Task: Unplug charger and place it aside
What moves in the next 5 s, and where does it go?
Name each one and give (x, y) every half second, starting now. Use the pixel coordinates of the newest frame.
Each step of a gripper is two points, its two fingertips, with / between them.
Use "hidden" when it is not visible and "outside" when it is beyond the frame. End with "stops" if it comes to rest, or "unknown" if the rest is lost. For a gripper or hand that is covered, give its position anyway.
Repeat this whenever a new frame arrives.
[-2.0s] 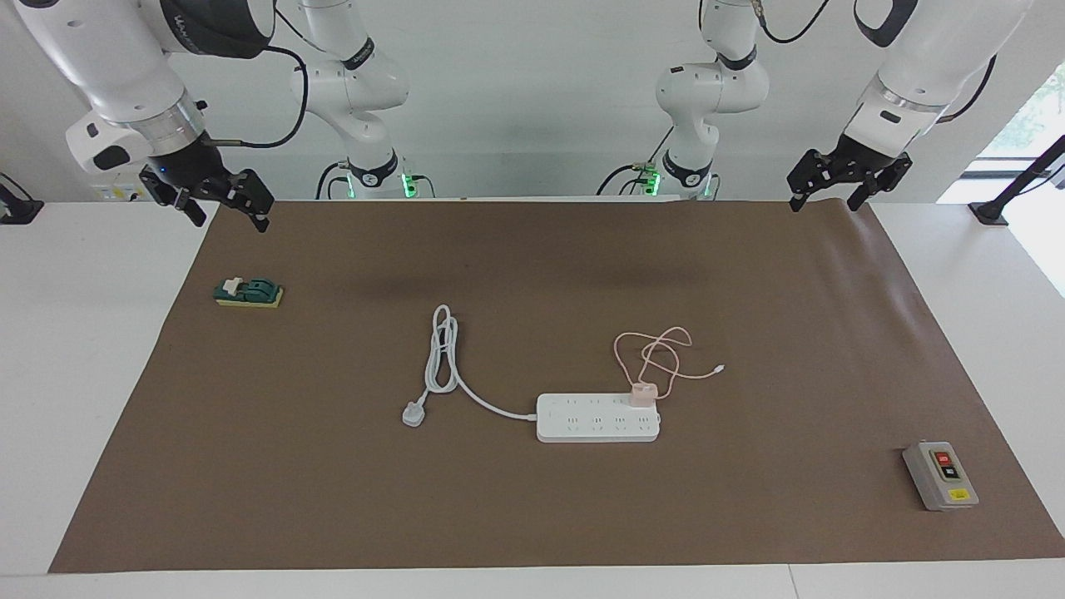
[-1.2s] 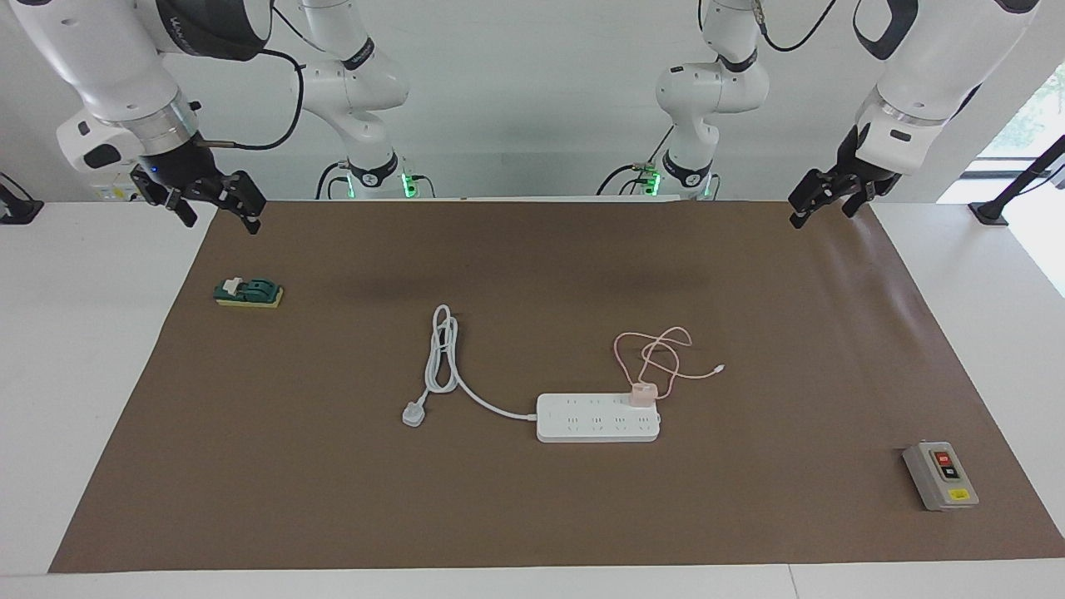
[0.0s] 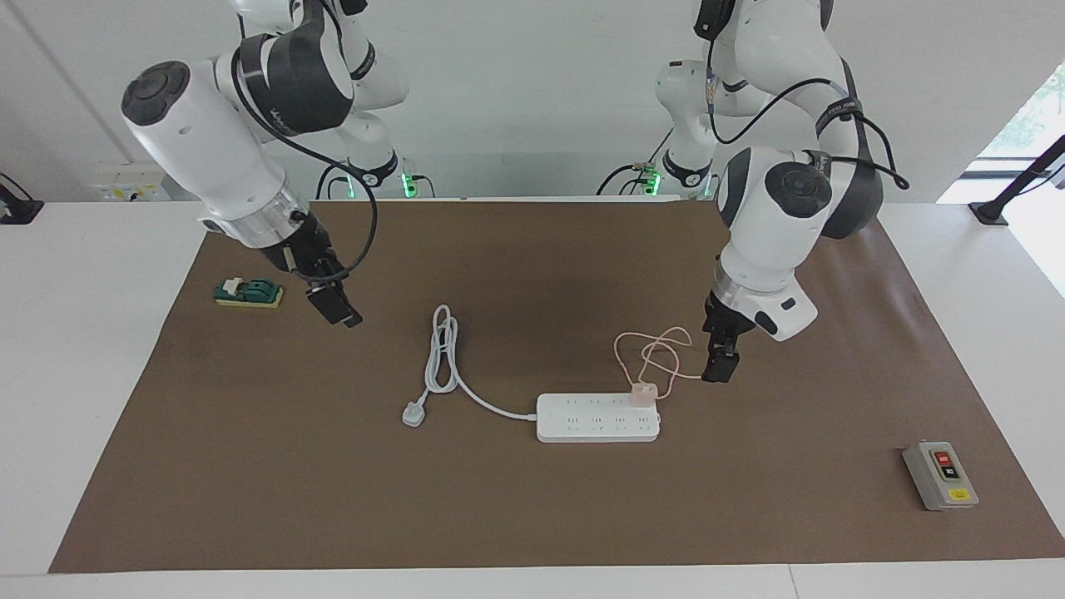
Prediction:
robot's left gripper: (714, 373)/(714, 329) (686, 408)/(684, 363) (668, 412)/(663, 367) (658, 415)/(652, 370) (651, 416)/(645, 372) (649, 409)/(646, 383) stops
robot's right gripper: (330, 274)/(345, 313) (441, 323)/(434, 372) (485, 345)/(484, 392) (507, 359)/(513, 403) (520, 368)/(524, 411) (528, 382)/(533, 426) (541, 375)/(549, 418) (553, 367)/(563, 408) (544, 376)/(557, 415) (540, 386)/(550, 426) (545, 386)/(553, 427)

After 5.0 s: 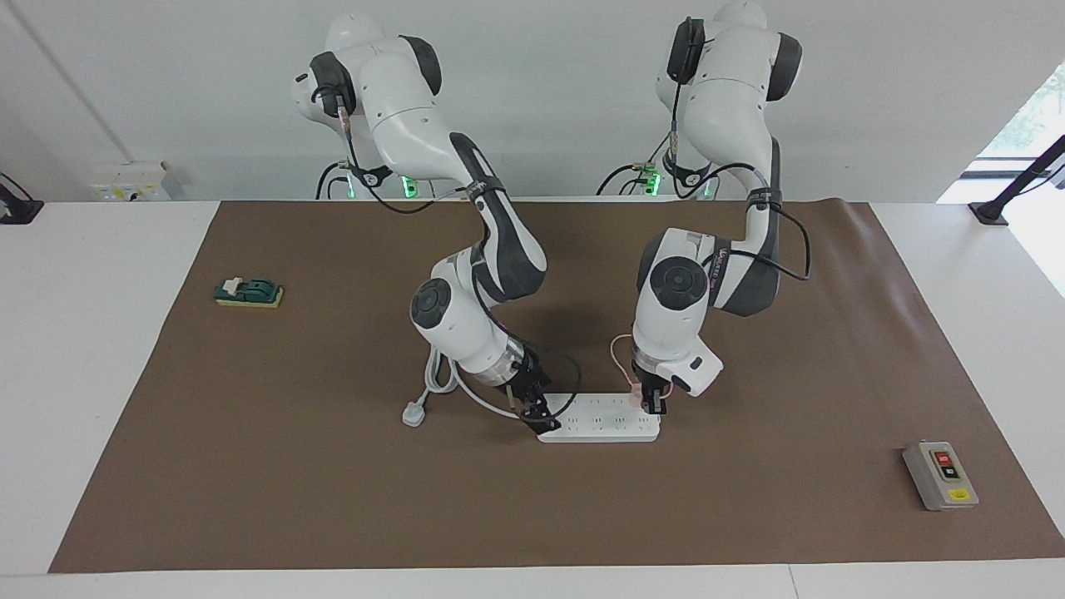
pink charger: (644, 394) (644, 394) (644, 394) (644, 394) (650, 387) (655, 381) (659, 364) (677, 344) (694, 325) (709, 307) (723, 293)
robot's left gripper: (650, 405)/(648, 390) (650, 405)/(648, 390) (650, 405)/(648, 390) (650, 405)/(648, 391) (652, 401)/(651, 386) (662, 391)/(663, 376) (666, 375)/(675, 364) (681, 343)/(695, 337) (723, 291)/(738, 289) (710, 296)/(723, 296) (716, 295)/(729, 294)
robot's right gripper: (545, 386)/(554, 426) (541, 391)/(549, 432) (539, 400)/(545, 439) (539, 400)/(545, 438) (539, 400)/(545, 439) (539, 400)/(545, 439) (543, 397)/(550, 438) (535, 390)/(545, 431) (455, 358)/(482, 392) (349, 299)/(397, 316) (280, 254)/(336, 259)

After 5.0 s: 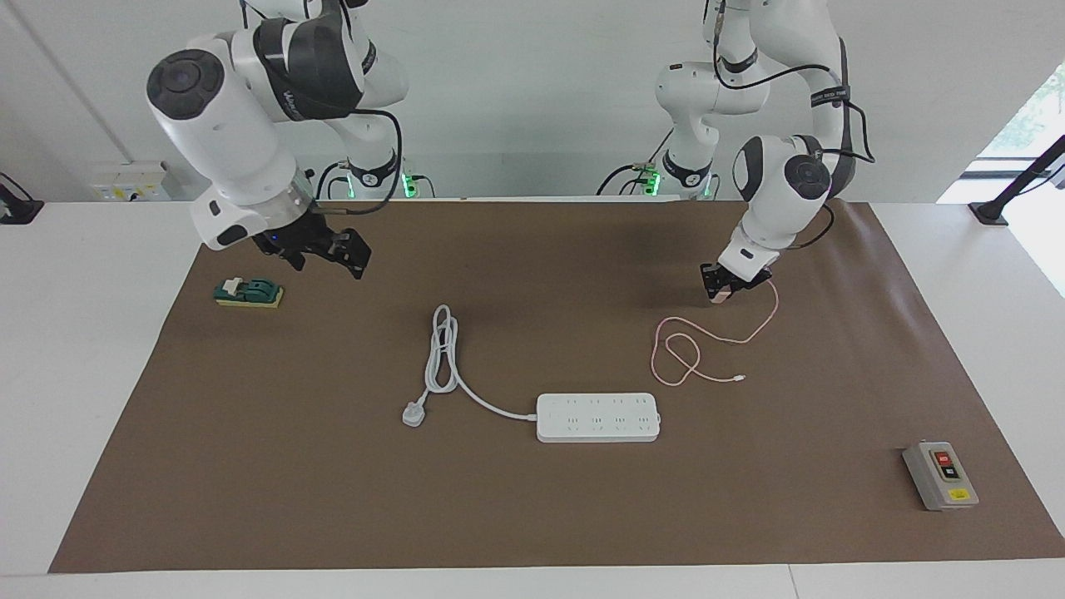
pink charger: (721, 293) (750, 290) (779, 286) (787, 299) stops
robot's left gripper: (714, 295)/(727, 294) (740, 293)/(754, 292) (756, 277)/(796, 276) (757, 274)/(798, 273) (769, 248)/(814, 245) (822, 216)/(872, 209) (810, 237)/(859, 230) (810, 239)/(861, 235) (803, 235)/(855, 234) stops
robot's right gripper: (286, 257)/(342, 263) (248, 221)/(305, 224) (246, 227)/(303, 228) (243, 227)/(301, 229) (224, 226)/(281, 230) stops

